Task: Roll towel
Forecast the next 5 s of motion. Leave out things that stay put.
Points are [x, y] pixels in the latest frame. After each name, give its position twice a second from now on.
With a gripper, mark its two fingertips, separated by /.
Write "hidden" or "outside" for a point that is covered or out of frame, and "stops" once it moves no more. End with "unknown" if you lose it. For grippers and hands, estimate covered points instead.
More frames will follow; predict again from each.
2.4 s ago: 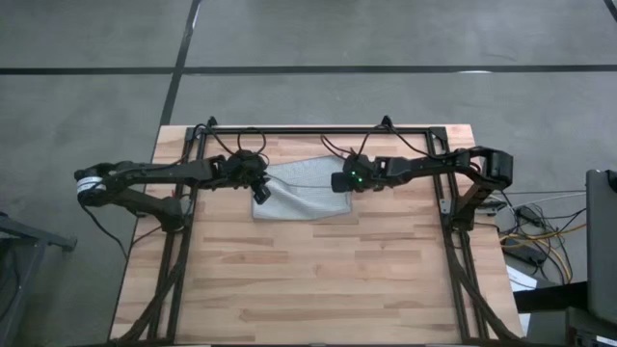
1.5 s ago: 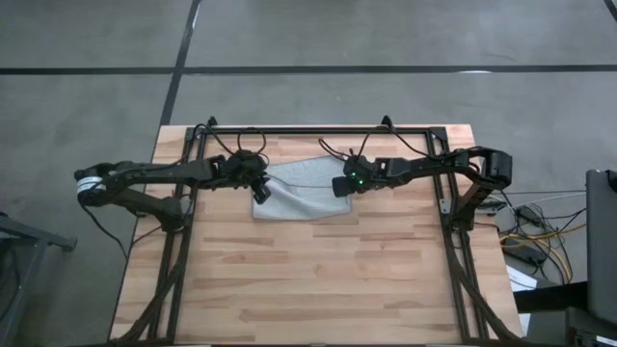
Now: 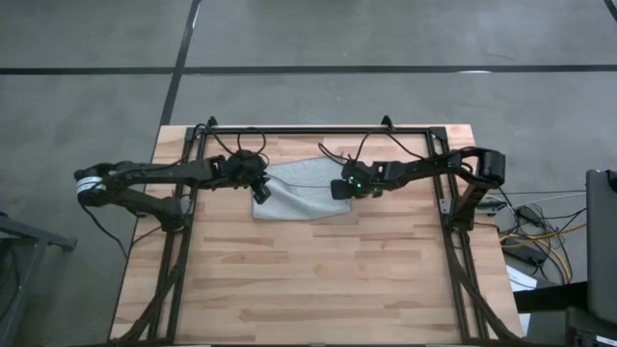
robot's right gripper: [341, 194]/[346, 194] [339, 193]/[344, 193] [343, 194]/[343, 194] [342, 192]/[342, 192] [342, 188]/[342, 188] [343, 190]/[343, 190] [342, 191]/[342, 191] [342, 190]/[343, 190] [340, 189]/[342, 189] [341, 188]/[342, 188] [344, 177]/[344, 177]

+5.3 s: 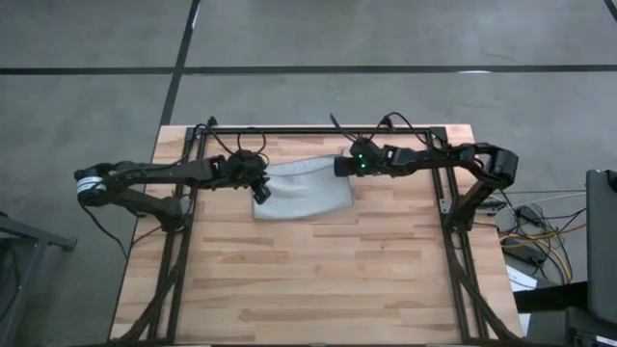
robot's right gripper: [343, 168]/[343, 168] [343, 159]/[343, 159] [342, 154]/[342, 154] [341, 149]/[341, 149] [341, 146]/[341, 146] [342, 145]/[342, 145] [341, 145]/[343, 145] [336, 153]/[338, 153] [341, 169]/[343, 169] [346, 186]/[348, 186] [351, 197]/[354, 196]

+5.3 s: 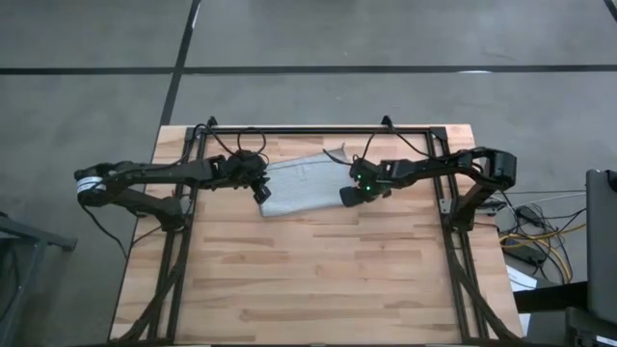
robot's left gripper: [266, 173]/[269, 178] [266, 173]/[269, 178] [266, 173]/[269, 178] [266, 173]/[269, 178] [266, 173]/[269, 178] [266, 173]/[269, 178] [268, 188]/[269, 193] [266, 204]/[264, 210] [264, 208]/[261, 214] [267, 210]/[264, 215] [270, 210]/[267, 215]
robot's right gripper: [351, 202]/[353, 201] [353, 222]/[355, 221] [358, 237]/[360, 236] [354, 219]/[356, 217] [335, 213]/[336, 211] [331, 215]/[333, 213] stops

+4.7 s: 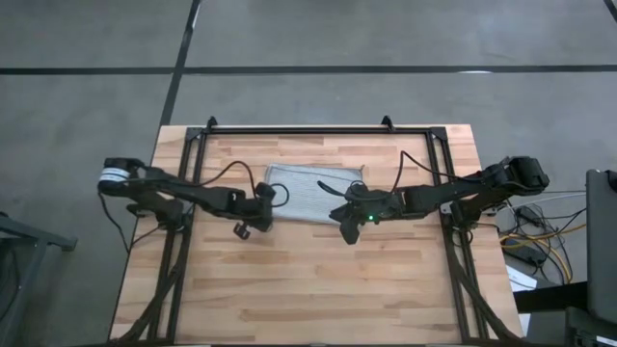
robot's right gripper: [330, 216]/[331, 213] [330, 216]/[331, 213] [330, 216]/[331, 213] [330, 216]/[331, 213] [330, 216]/[331, 213] [330, 216]/[331, 213] [330, 216]/[331, 213] [331, 216]/[332, 214] [346, 219]/[347, 218] [351, 225]/[352, 222] [354, 231]/[357, 225]

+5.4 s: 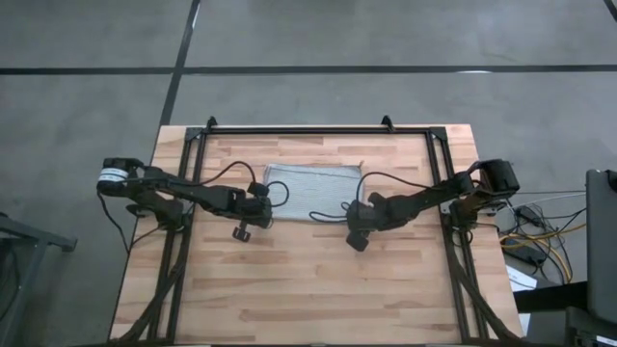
light grey towel: [312, 193] [312, 193] [313, 194] [312, 206] [311, 213] [311, 210] [310, 206] [309, 204] [308, 203] stops
robot's left gripper: [262, 214]/[262, 214] [262, 214]/[262, 214] [266, 210]/[266, 210] [267, 224]/[267, 224] [274, 225]/[274, 225] [270, 216]/[270, 216] [269, 205]/[269, 205] [266, 196]/[266, 196] [263, 188]/[263, 188] [259, 191]/[259, 191] [261, 183]/[261, 183]
robot's right gripper: [354, 225]/[357, 220] [355, 225]/[355, 224] [353, 222]/[353, 222] [353, 229]/[353, 229] [354, 234]/[354, 234] [352, 223]/[352, 223] [352, 211]/[352, 211] [353, 200]/[353, 200] [354, 190]/[354, 190] stops

